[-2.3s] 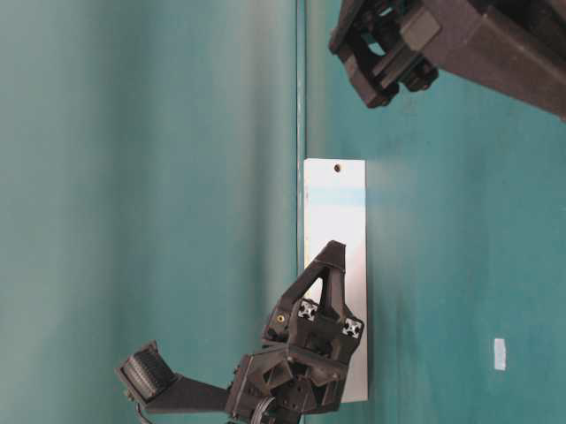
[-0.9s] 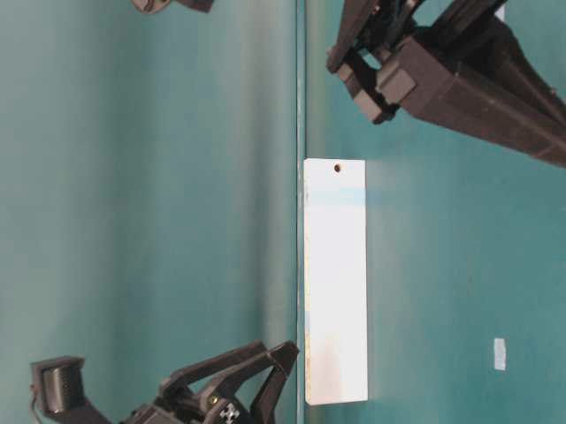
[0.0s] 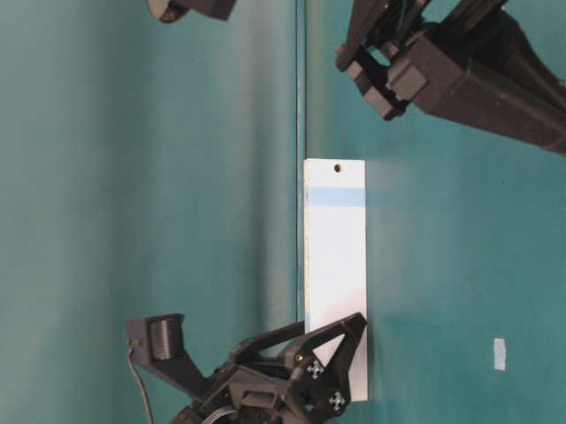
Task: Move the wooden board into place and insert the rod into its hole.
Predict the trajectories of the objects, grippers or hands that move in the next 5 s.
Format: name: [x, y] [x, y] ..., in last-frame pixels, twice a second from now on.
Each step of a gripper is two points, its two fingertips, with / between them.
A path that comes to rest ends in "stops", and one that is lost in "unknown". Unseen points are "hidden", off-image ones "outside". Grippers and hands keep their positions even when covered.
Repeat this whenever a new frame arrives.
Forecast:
white wooden board with blue stripe: [336, 280] [335, 279] [333, 277] [332, 276] [336, 231] [342, 185] [417, 170] [450, 164] [464, 168] [471, 172] [471, 173]
left gripper: [363, 316]/[317, 322] [362, 311]/[326, 315] [361, 306]/[335, 309] [359, 300]/[345, 303] [374, 259]/[359, 265] [390, 218]/[375, 226] [469, 207]/[449, 216] [500, 206]/[479, 215] [514, 215]/[479, 225] [526, 225]/[470, 236] [530, 241]/[458, 250]

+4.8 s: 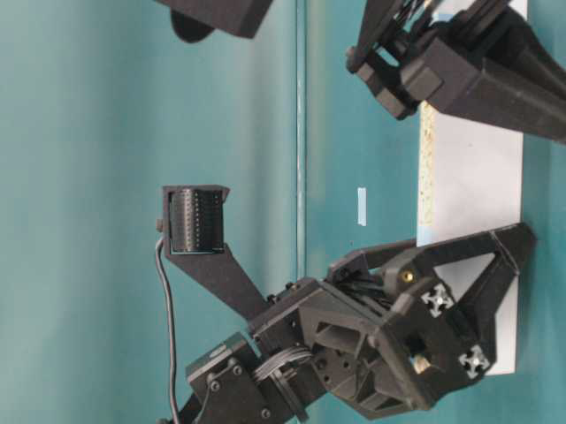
left gripper: [532, 231]/[460, 242] [528, 255]/[455, 262] [529, 259]/[455, 264] [529, 259]/[455, 264] [530, 261]/[456, 265] [532, 263]/[458, 266] [533, 264]/[459, 267] [534, 265]/[459, 267] [535, 265]/[460, 268] [537, 266]/[460, 268] [544, 264]/[457, 266]

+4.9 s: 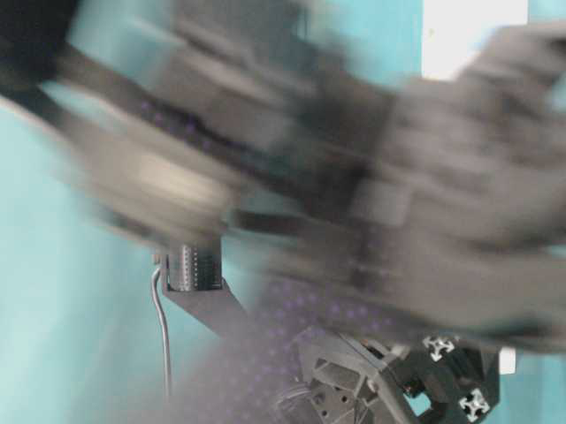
white wooden board with blue stripe: [471, 173] [471, 173] [471, 173] [471, 173] [471, 173] [471, 173] [470, 169] [465, 157] stops
short wooden rod: hidden [451, 225] [242, 186] [216, 98] [213, 44] [207, 25] [219, 12] [232, 9] [273, 22] [334, 25] [380, 42]
left gripper: [543, 264]/[457, 266] [546, 264]/[455, 265] [546, 263]/[455, 264] [545, 263]/[456, 264] [539, 238]/[463, 245] [517, 235]/[492, 242] [516, 228]/[494, 236] [512, 211]/[492, 220] stops
right gripper: outside outside [223, 225]/[233, 206] [192, 131]/[204, 119] [189, 69]/[202, 59] [181, 45]/[195, 38] [192, 29]/[206, 24] [205, 25]/[220, 19] [246, 36]/[260, 31] [310, 42]/[323, 36] [353, 59]/[367, 53]

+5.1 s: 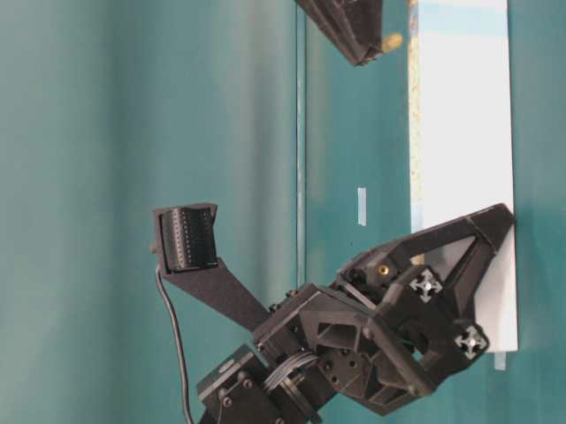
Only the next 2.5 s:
short wooden rod: [386, 45] [393, 40] [399, 34] [403, 30] [404, 28] [406, 26]
right gripper: [360, 62]/[374, 56] [367, 57]/[381, 51] [374, 53]/[388, 46] [378, 48]/[393, 41] [379, 42]/[394, 36] [380, 36]/[395, 30]

